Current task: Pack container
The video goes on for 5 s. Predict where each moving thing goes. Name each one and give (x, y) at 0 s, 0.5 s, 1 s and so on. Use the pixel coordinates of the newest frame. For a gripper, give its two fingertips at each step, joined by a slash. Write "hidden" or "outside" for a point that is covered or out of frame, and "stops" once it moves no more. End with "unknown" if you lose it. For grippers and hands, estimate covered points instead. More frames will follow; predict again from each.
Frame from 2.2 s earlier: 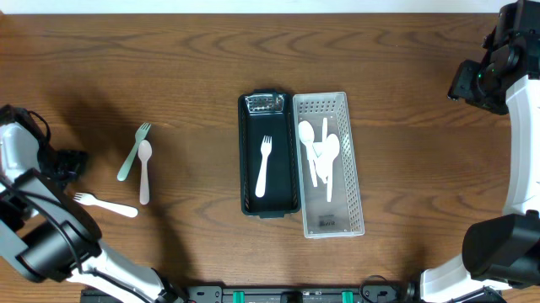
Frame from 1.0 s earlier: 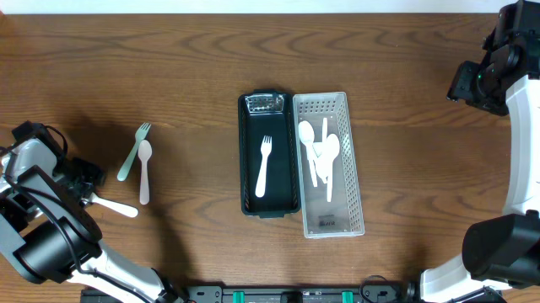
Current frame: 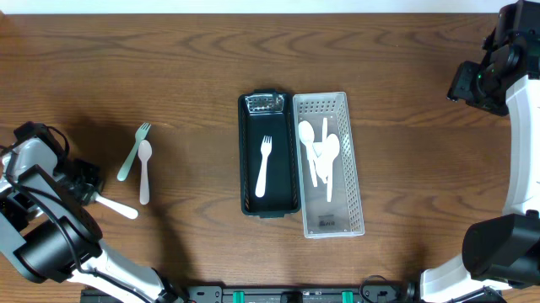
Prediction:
white plastic fork: (108, 204) (174, 177) (241, 150) (263, 152) (258, 164) (256, 168) stops
robot's left gripper: (94, 200)/(98, 193) (105, 159)/(111, 153) (244, 105)/(253, 104) (261, 135)/(269, 136) (252, 135)/(275, 141) (137, 108)/(175, 101) (127, 150)/(159, 142) (134, 164)/(165, 158) (141, 167)/(171, 163) (142, 168)/(170, 165) (153, 169)/(161, 168)

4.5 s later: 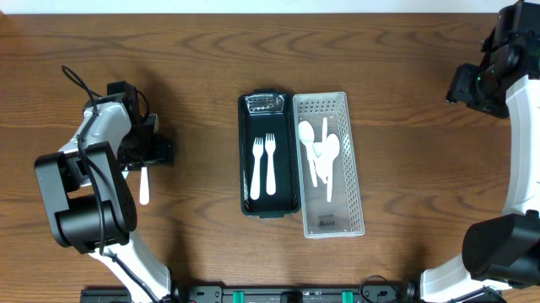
white plastic spoon: (144, 171) (151, 171) (157, 168) (160, 160) (203, 158) (247, 157) (273, 156) stops
robot's left gripper: (142, 168)/(170, 165) (153, 169)/(161, 168) (155, 169)/(158, 169) (160, 154)/(163, 153) (256, 120)/(259, 121) (269, 142)/(277, 144) (227, 125)/(258, 133) (108, 106)/(144, 109) (114, 128)/(144, 133) (120, 133)/(148, 139) (123, 134)/(147, 140)

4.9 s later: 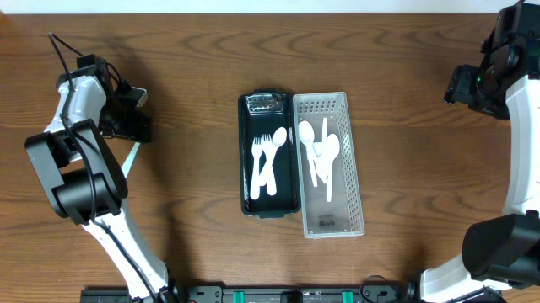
mint green plastic fork: (134, 151) (136, 150) (138, 148) (160, 143) (183, 137) (237, 144) (268, 159) (278, 166) (284, 167) stops
robot's left gripper: (121, 134)/(148, 140) (135, 133)/(147, 136) (141, 132)/(149, 134) (142, 134)/(149, 135) (148, 109)/(157, 110) (251, 110)/(260, 110) (259, 135)/(269, 135) (234, 111)/(264, 114) (141, 81)/(184, 69) (127, 106)/(172, 94) (121, 159)/(165, 147)
robot's right gripper: (452, 95)/(484, 106) (452, 95)/(485, 106) (452, 95)/(485, 106) (452, 96)/(485, 107) (452, 93)/(485, 104) (452, 94)/(485, 105) (452, 95)/(485, 105) (418, 57)/(457, 63) (397, 16)/(445, 20) (413, 46)/(464, 53) (411, 121)/(456, 132)

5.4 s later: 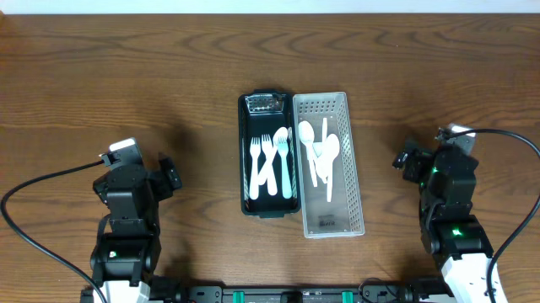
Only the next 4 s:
robot's left gripper: (116, 169)/(161, 155) (118, 170)/(162, 157) (119, 171)/(163, 158) (121, 172)/(165, 160) (121, 172)/(165, 160) (121, 172)/(165, 160) (117, 171)/(162, 158) (108, 192)/(154, 176) (123, 178)/(166, 167)
robot's right gripper: (410, 135)/(453, 148) (405, 167)/(448, 178) (414, 182)/(458, 192) (405, 167)/(449, 170) (397, 169)/(443, 169) stops

